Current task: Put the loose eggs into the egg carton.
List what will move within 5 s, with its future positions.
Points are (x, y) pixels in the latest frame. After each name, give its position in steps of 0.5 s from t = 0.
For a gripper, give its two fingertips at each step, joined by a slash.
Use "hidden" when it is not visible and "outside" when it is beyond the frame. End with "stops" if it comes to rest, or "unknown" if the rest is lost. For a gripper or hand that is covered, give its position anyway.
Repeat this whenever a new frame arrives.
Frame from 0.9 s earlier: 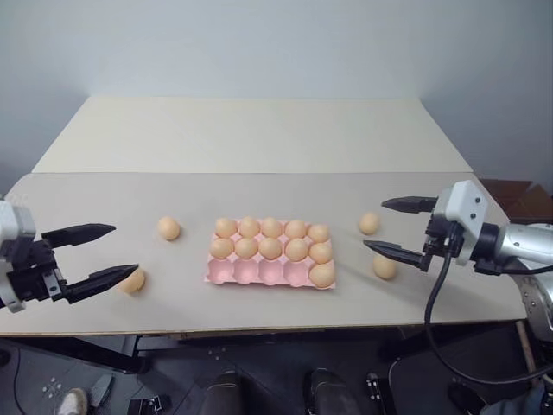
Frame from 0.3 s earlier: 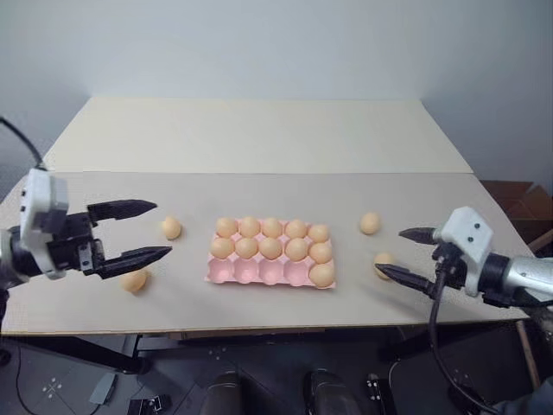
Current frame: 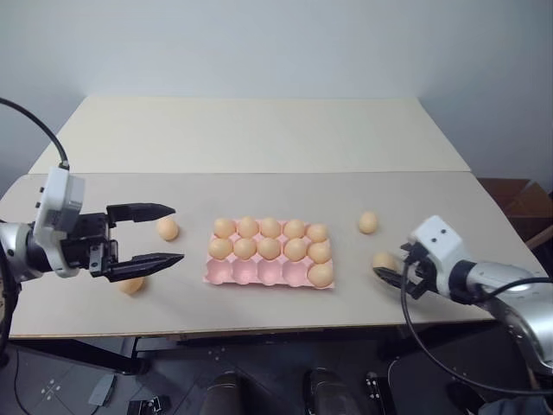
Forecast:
light brown egg: (384, 265) (385, 255) (299, 254) (297, 268) (293, 273) (294, 273) (292, 273) hidden (295, 273) stops
light brown egg: (369, 223) (369, 223) (369, 223) (369, 223) (365, 222) (368, 222) (343, 223) (291, 246) (270, 268) stops
left gripper: (175, 211)/(185, 256) (176, 217)/(183, 263) (167, 220)/(176, 265) (165, 218)/(175, 263) (162, 215)/(173, 259) (160, 215)/(172, 259) (156, 220)/(169, 262) (147, 227)/(163, 267) (129, 232)/(148, 271) (103, 250)/(129, 281) (107, 258)/(146, 268)
right gripper: (399, 247)/(372, 269) (393, 245)/(375, 259) (311, 246)/(289, 267) (346, 228)/(322, 255) (400, 239)/(377, 266) (378, 217)/(359, 239) (348, 211)/(327, 232) (301, 237)/(277, 258) (307, 216)/(284, 246) (358, 231)/(340, 267) (376, 229)/(362, 267)

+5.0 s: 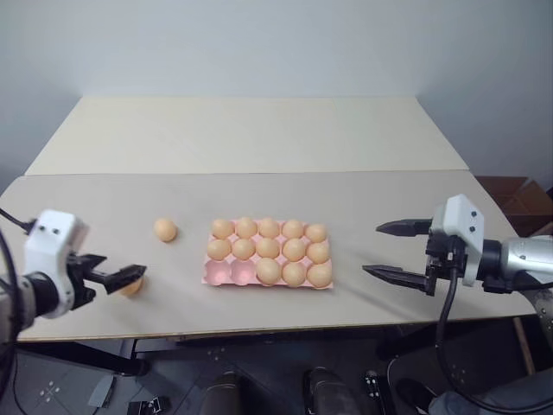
light brown egg: (129, 281) (131, 278) (141, 249) (183, 256) (224, 263) (245, 265) stops
light brown egg: (165, 229) (169, 227) (169, 227) (168, 228) (166, 230) (168, 227) (173, 227) (173, 229) (175, 235) (187, 246) (209, 260)
left gripper: (107, 258)/(146, 268) (119, 269)/(152, 275) (131, 245)/(157, 251) (157, 233)/(180, 250) (182, 222)/(203, 249) (112, 237)/(144, 260) (140, 219)/(175, 227) (164, 220)/(191, 226) (170, 227)/(191, 238) (185, 236)/(200, 258) (189, 223)/(203, 255)
right gripper: (376, 229)/(362, 267) (377, 227)/(362, 265) (380, 220)/(361, 255) (378, 219)/(358, 254) (376, 218)/(354, 252) (369, 220)/(349, 256) (365, 219)/(347, 254) (365, 217)/(347, 252) (370, 217)/(349, 252) stops

